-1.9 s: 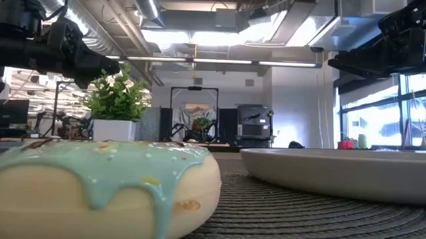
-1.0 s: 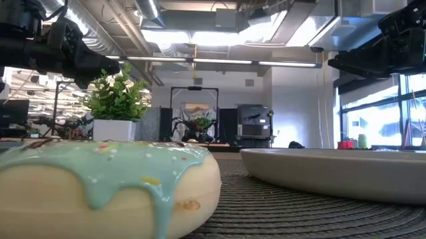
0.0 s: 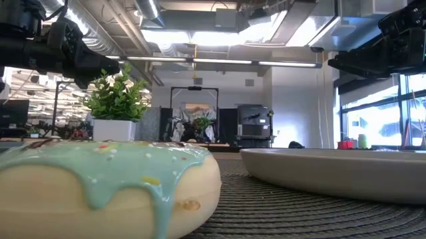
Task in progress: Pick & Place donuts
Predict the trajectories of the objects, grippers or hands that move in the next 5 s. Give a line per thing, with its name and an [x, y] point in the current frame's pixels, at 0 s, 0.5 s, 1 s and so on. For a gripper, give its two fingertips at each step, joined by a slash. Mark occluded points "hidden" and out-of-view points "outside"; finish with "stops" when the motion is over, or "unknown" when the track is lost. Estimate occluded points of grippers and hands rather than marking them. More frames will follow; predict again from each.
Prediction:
robot's right gripper: [334, 59]/[328, 63] [334, 59]/[328, 63] [334, 59]/[328, 63] [334, 57]/[328, 64] [336, 36]/[329, 46] [341, 15]/[333, 27] [313, 25]/[308, 34] [278, 111]/[278, 115] [259, 145]/[261, 144] [262, 151]/[263, 150] [263, 151]/[263, 151]

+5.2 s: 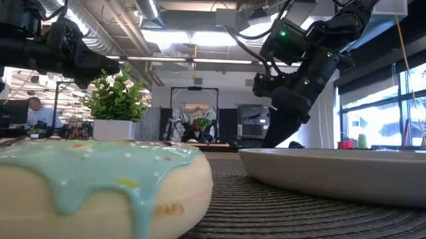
purple sprinkled donut: hidden hidden hidden [311, 127] [313, 137] [315, 149] [319, 159] stops
robot's right gripper: [263, 152]/[264, 152] [264, 154]/[265, 155] [265, 153]/[265, 153] [297, 129]/[295, 130] [303, 132]/[301, 132] [310, 152]/[309, 152] [314, 158]/[311, 157] [359, 131]/[350, 132] [389, 133]/[388, 135] [385, 150]/[385, 152] [383, 149]/[383, 152]

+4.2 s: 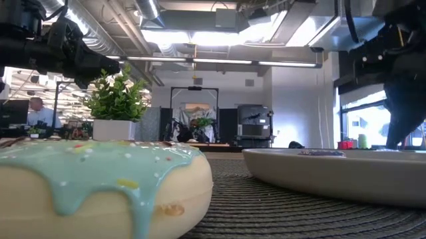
chocolate donut with rainbow sprinkles: hidden hidden hidden hidden [357, 99] [374, 96] [383, 121] [390, 153] [388, 151] [386, 150] [384, 147]
robot's right gripper: [391, 144]/[391, 146] [384, 150]/[384, 152] [383, 149]/[383, 152] [388, 163]/[387, 163] [361, 121]/[359, 123] [367, 88]/[361, 93] [383, 149]/[378, 152] [384, 152]/[379, 155] [379, 149]/[375, 153] [379, 150]/[375, 153] [376, 146]/[373, 150]

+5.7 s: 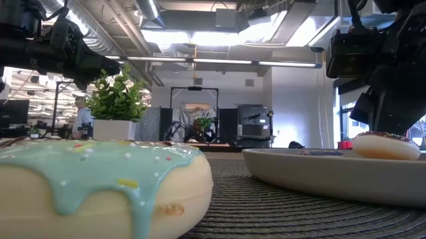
chocolate donut with rainbow sprinkles: [385, 147] [379, 162] [381, 166] [380, 166] [380, 166] [380, 166] [380, 166] [380, 166] [380, 166] [381, 166] [387, 166]
chocolate frosted donut: hidden hidden hidden hidden hidden hidden hidden hidden [349, 102] [336, 140] [336, 154]
robot's right gripper: [379, 148]/[375, 151] [380, 145]/[371, 153] [391, 116]/[378, 134] outside outside outside outside outside [343, 88]/[343, 88] [340, 134]/[340, 134] [344, 152]/[342, 152]

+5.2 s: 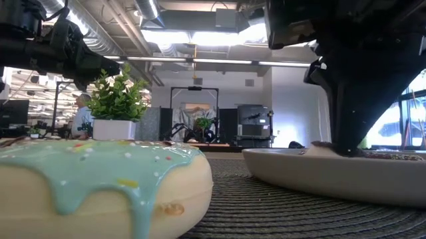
robot's left gripper: [120, 72]/[119, 67] [120, 72]/[119, 67] [120, 72]/[119, 66] [119, 42]/[115, 34] [95, 48]/[91, 39] outside/[3, 73] outside outside outside outside outside
robot's right gripper: [345, 152]/[341, 152] [349, 152]/[339, 151] [361, 60]/[352, 68] [356, 49]/[349, 59] [342, 42]/[338, 51] [342, 52]/[338, 59] [330, 52]/[327, 59] [322, 58]/[320, 63] [316, 62]/[315, 67] stops

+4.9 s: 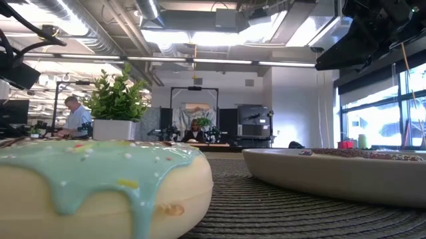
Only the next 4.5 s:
white iced donut: hidden hidden hidden hidden hidden hidden hidden [44, 73] [85, 93] [92, 125]
robot's left gripper: outside outside outside outside outside outside outside [79, 46]/[79, 45] [105, 109]/[105, 109] [106, 124]/[107, 124]

